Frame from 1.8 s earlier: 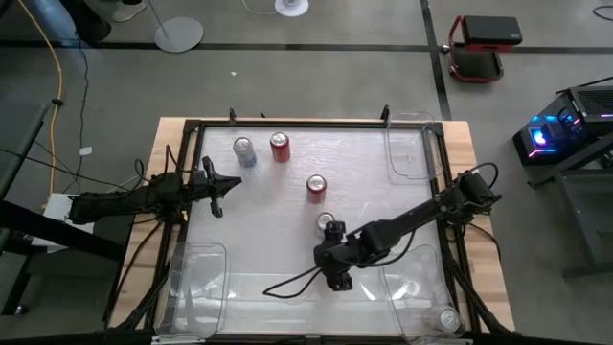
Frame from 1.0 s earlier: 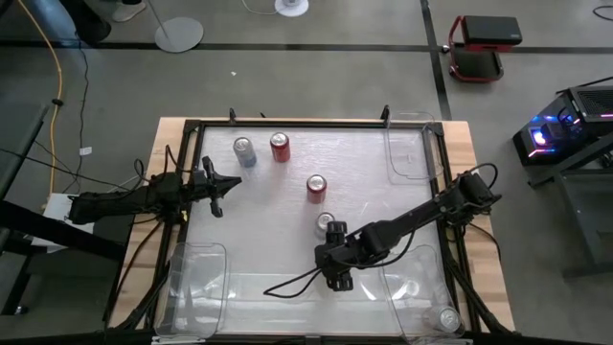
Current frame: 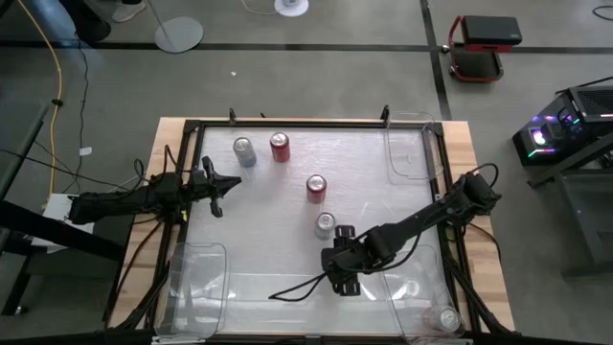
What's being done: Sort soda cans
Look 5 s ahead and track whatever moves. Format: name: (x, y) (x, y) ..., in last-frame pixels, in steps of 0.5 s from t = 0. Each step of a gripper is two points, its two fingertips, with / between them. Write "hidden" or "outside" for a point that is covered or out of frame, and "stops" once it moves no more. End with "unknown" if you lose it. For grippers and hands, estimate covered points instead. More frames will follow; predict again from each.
robot's right gripper: (335, 272)/(335, 254) (337, 277)/(334, 253) (342, 273)/(340, 252) (357, 287)/(357, 264) (404, 309)/(413, 289) (418, 321)/(428, 302) (421, 332)/(428, 312) (421, 330)/(432, 308) (421, 330)/(432, 308) (392, 317)/(405, 295) (361, 285)/(364, 272)

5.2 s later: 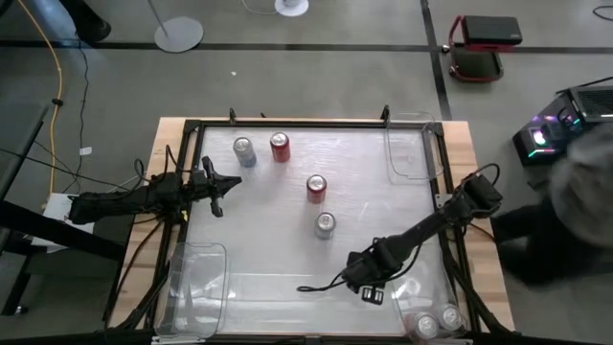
robot's right gripper: (375, 280)/(376, 274) (389, 277)/(390, 277) (372, 274)/(372, 274) (334, 234)/(335, 226) (318, 235)/(320, 215) (318, 231)/(321, 211) (319, 232)/(321, 214) (343, 215)/(349, 198) (393, 158)/(409, 147) (424, 150)/(441, 143) (421, 158)/(438, 152)

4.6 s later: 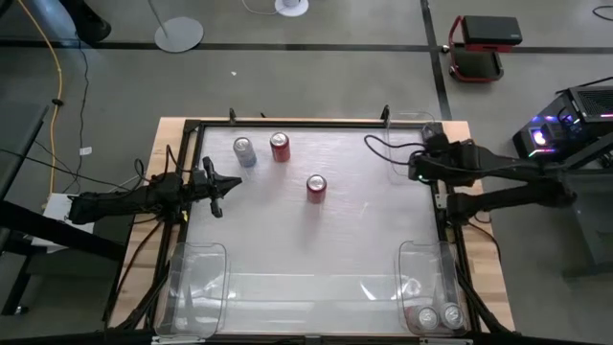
robot's left gripper: (241, 179)/(241, 180) (241, 179)/(241, 180) (241, 179)/(241, 180) (241, 179)/(241, 180) (241, 179)/(241, 180) (241, 179)/(241, 180) (241, 179)/(241, 180) (241, 179)/(241, 180) (241, 177)/(241, 178) (231, 160)/(232, 161) (231, 143)/(240, 154)
robot's right gripper: (425, 152)/(443, 145) (423, 161)/(439, 155) (422, 162)/(439, 157) (421, 167)/(439, 161) (417, 170)/(433, 162) (413, 174)/(433, 164) (412, 162)/(433, 152) (388, 150)/(405, 141) (317, 150)/(326, 134) (277, 151)/(283, 134) (324, 182)/(335, 165)

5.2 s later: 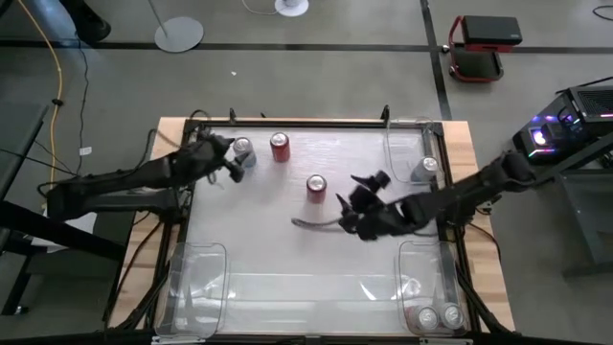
silver-blue can: (244, 152) (244, 152) (242, 152) (241, 153) (242, 153) (241, 154) (241, 153) (250, 150) (259, 147) (287, 167) (335, 207)
robot's left gripper: (236, 138)/(249, 151) (237, 139)/(251, 151) (237, 141)/(251, 153) (237, 133)/(251, 144) (232, 138)/(247, 148) (233, 136)/(248, 145) (232, 142)/(247, 151) (237, 144)/(252, 153) (245, 141)/(256, 151) (283, 151)/(288, 168) (344, 203)/(343, 222)
robot's right gripper: (336, 193)/(350, 177) (343, 209)/(357, 194) (343, 209)/(357, 194) (343, 210)/(357, 194) (342, 210)/(356, 194) (342, 210)/(356, 194) (342, 210)/(356, 195) (342, 210)/(356, 195) (343, 213)/(357, 197) (355, 220)/(368, 199) (372, 219)/(385, 200)

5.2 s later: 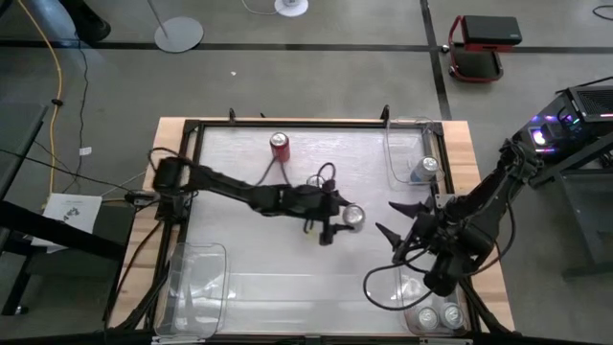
silver-blue can: (352, 218) (353, 214) (352, 217) (352, 217) (352, 217) hidden hidden hidden (403, 170) stops
robot's left gripper: (355, 205)/(355, 224) (355, 201)/(356, 219) (354, 193)/(354, 213) (306, 159)/(309, 184) (266, 150)/(274, 175) (259, 155)/(269, 178) (257, 156)/(268, 179) (248, 155)/(261, 176) stops
robot's right gripper: (376, 222)/(388, 203) (373, 231)/(385, 212) (368, 231)/(379, 212) (354, 223)/(365, 202) (347, 217)/(356, 196) (350, 219)/(357, 200) (364, 191)/(374, 174) (405, 165)/(421, 153) (400, 167)/(417, 161) (399, 170)/(416, 166) (395, 173)/(416, 167)

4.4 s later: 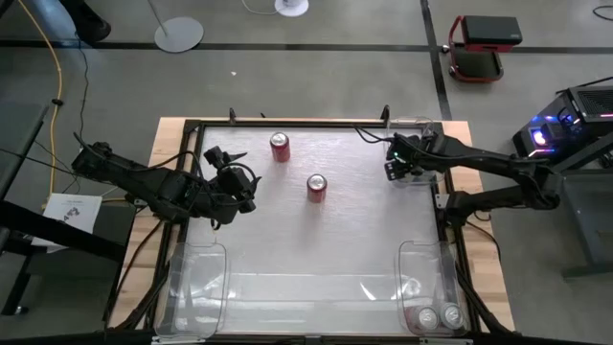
red can: (316, 189) (316, 189) (316, 189) (316, 189) (316, 189) (315, 190) (306, 202) (273, 237) (266, 241) stops
robot's left gripper: (247, 153)/(260, 175) (247, 153)/(260, 175) (247, 153)/(260, 175) (242, 157)/(256, 178) (230, 164)/(244, 182) (231, 170)/(243, 189) (230, 168)/(243, 188) (231, 169)/(243, 188) (235, 178)/(245, 198) (251, 210)/(252, 233) (263, 224)/(262, 248)
robot's right gripper: (399, 169)/(416, 165) (396, 174)/(415, 168) (389, 162)/(410, 156) (351, 154)/(367, 138) (316, 182)/(323, 161) (309, 193)/(315, 173) (302, 202)/(306, 186) (266, 248)/(265, 230) (261, 249)/(261, 226) (260, 239)/(261, 212) (310, 225)/(325, 203)

